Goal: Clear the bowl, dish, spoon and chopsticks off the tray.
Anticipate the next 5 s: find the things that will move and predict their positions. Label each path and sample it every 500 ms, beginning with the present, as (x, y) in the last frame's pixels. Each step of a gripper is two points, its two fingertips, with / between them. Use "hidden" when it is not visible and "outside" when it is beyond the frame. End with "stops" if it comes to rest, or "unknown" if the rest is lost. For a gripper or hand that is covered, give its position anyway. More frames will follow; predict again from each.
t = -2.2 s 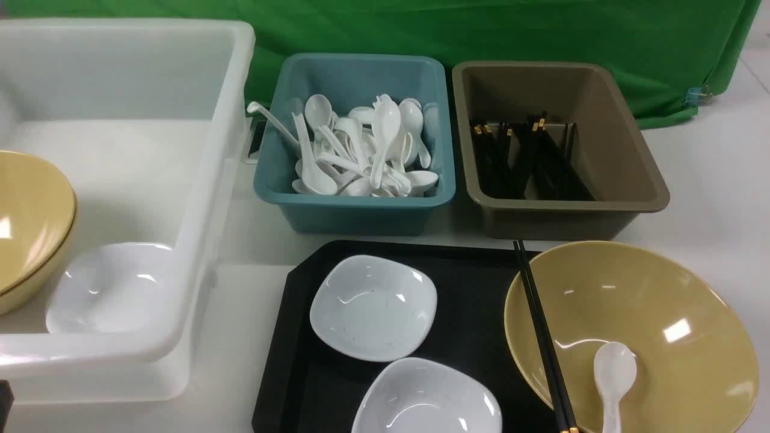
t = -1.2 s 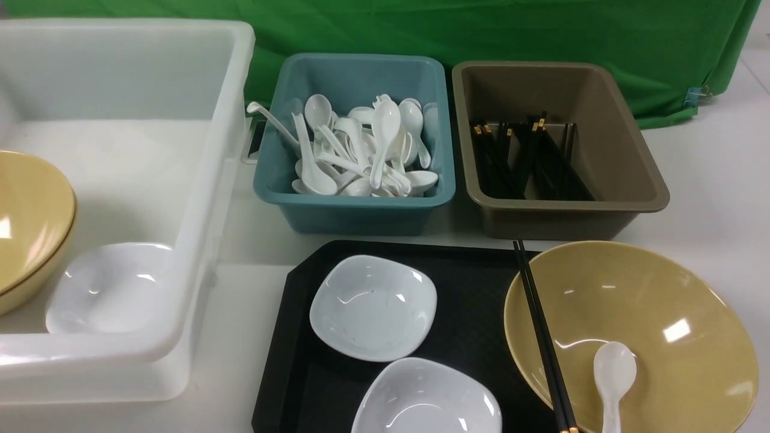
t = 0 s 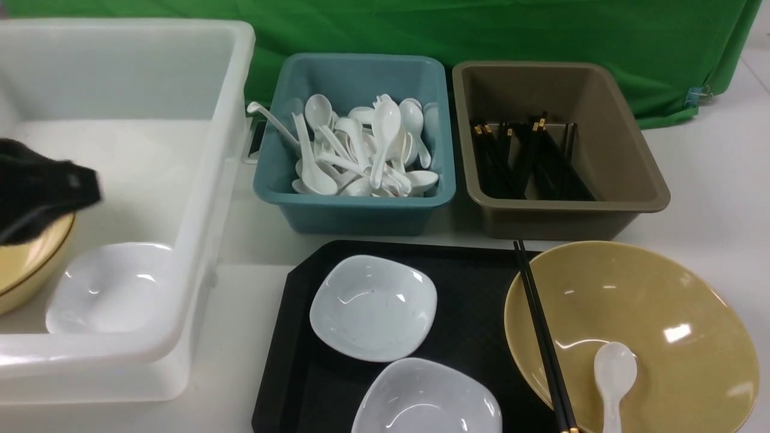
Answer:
black chopsticks: (546, 342) (546, 342) (546, 342) (556, 320) (579, 266) (590, 216) (552, 181) (530, 161) stops
white soup spoon: (615, 385) (615, 385) (615, 385) (622, 383) (641, 378) (656, 374) (656, 374) (656, 374) (656, 374) (632, 322) (532, 128)
robot's left gripper: (80, 184)/(82, 184) (303, 274)/(303, 274) (357, 285)/(357, 285) (350, 271)/(350, 272) (348, 269)/(348, 269) (398, 119)/(398, 119) (418, 101)/(418, 101) (413, 171)/(413, 171) (372, 320)/(372, 320) (378, 309)/(378, 310) (395, 108)/(395, 108)
robot's right gripper: outside (611, 283)/(611, 282) (519, 295)/(535, 290) (494, 321)/(533, 307) (513, 328)/(520, 326) (538, 106)/(545, 105) (506, 43)/(512, 43) (545, 120)/(565, 113) (601, 286)/(623, 269) (630, 387)/(648, 368) (504, 109)/(514, 105)

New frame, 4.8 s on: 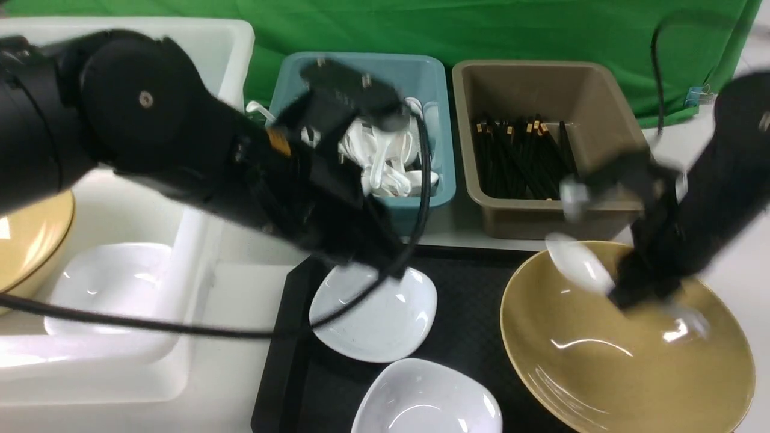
white soup spoon: (614, 283) (441, 82) (367, 130) hidden hidden (363, 141) hidden hidden hidden (363, 141) (363, 141)
large tan bowl: (627, 342) (627, 342) (627, 342) (627, 342) (627, 342) (624, 347) (610, 332) (446, 127) (36, 90) (29, 188) (29, 212)
robot's left gripper: (395, 243)/(395, 243) (315, 68)/(315, 68) (328, 178)/(329, 178) (450, 299)/(450, 299) (487, 288)/(528, 303) (511, 330)/(528, 334) (512, 297)/(514, 297) (328, 103)/(330, 103) outside outside outside
robot's right gripper: (594, 291)/(603, 284) (400, 47)/(409, 45) (388, 93)/(416, 87) (689, 157)/(690, 156) (756, 305)/(762, 302) (762, 272)/outside (761, 268)/outside (689, 146)/(694, 142) (264, 114)/(264, 113) (115, 159)/(116, 158) (430, 79)/(431, 78)

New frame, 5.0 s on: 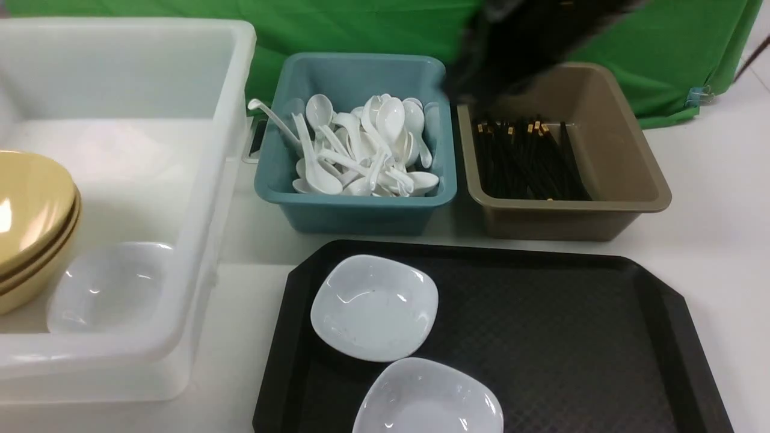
small white dish: (373, 308) (373, 308) (373, 308) (357, 282) (316, 213) (276, 144) (167, 224) (103, 276) (108, 286) stops
robot's left gripper: outside (246, 155)/(248, 155) (329, 257)/(369, 270) (338, 275)/(375, 288) (358, 271)/(363, 272) (209, 117)/(212, 117) (4, 224)/(7, 224) (60, 261)/(74, 260) (12, 180)/(57, 179) (321, 281)/(322, 281) (360, 365)/(404, 392)
robot's right gripper: (430, 79)/(431, 78) (521, 189)/(524, 187) (571, 121)/(575, 118) (597, 107)/(601, 103) (586, 109)/(590, 105) (431, 35)/(434, 32) (171, 125)/(173, 120) (169, 141)/(172, 136) (172, 144)/(176, 137) (511, 93)/(515, 87) (627, 215)/(631, 210)

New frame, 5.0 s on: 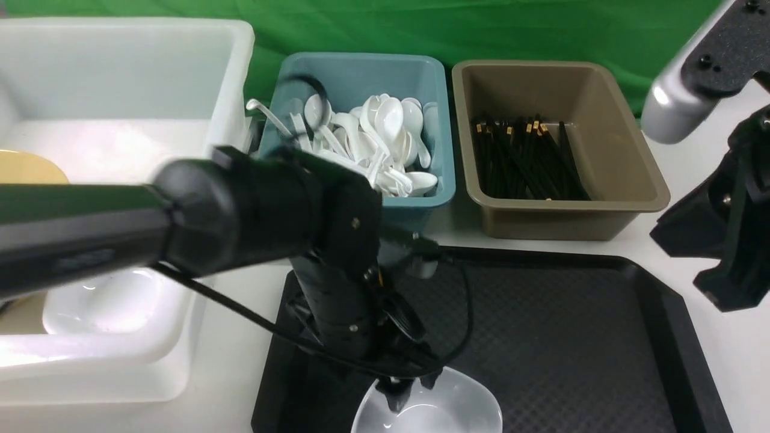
small white dish: (427, 403) (433, 407) (184, 232) (87, 198) (92, 258) (94, 269) (100, 269) (105, 281) stops
robot's left gripper: (360, 365)/(404, 392) (381, 402)/(392, 407) (176, 180)/(179, 179) (1, 223)/(4, 223) (37, 257)/(73, 252) outside/(21, 180) (44, 244)/(44, 244) (80, 216)/(80, 216) (161, 127)/(161, 127) (64, 173)/(64, 173) (99, 290)/(99, 290)
robot's right gripper: (627, 215)/(631, 210) (595, 196)/(600, 191) (385, 93)/(389, 87) (152, 155)/(156, 149) (148, 180)/(152, 174) (163, 141)/(167, 135) (164, 135)/(169, 129) (167, 134)/(173, 126) outside outside outside

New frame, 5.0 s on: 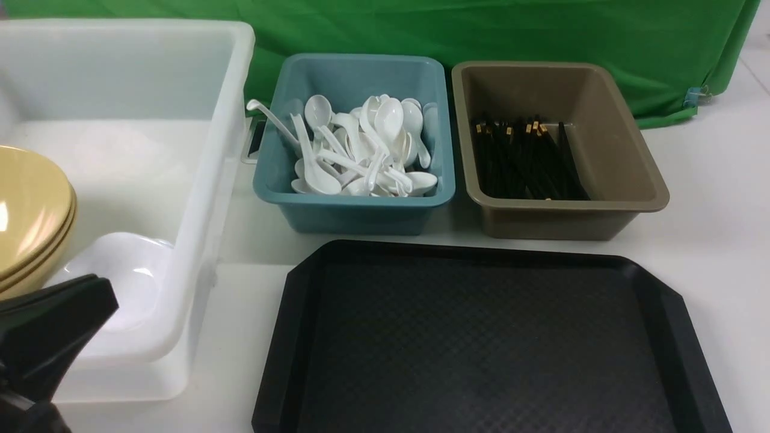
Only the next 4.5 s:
robot's left gripper: (99, 290)/(99, 290) (90, 288)/(90, 288) (3, 334)/(3, 334) (20, 395)/(21, 395) stops

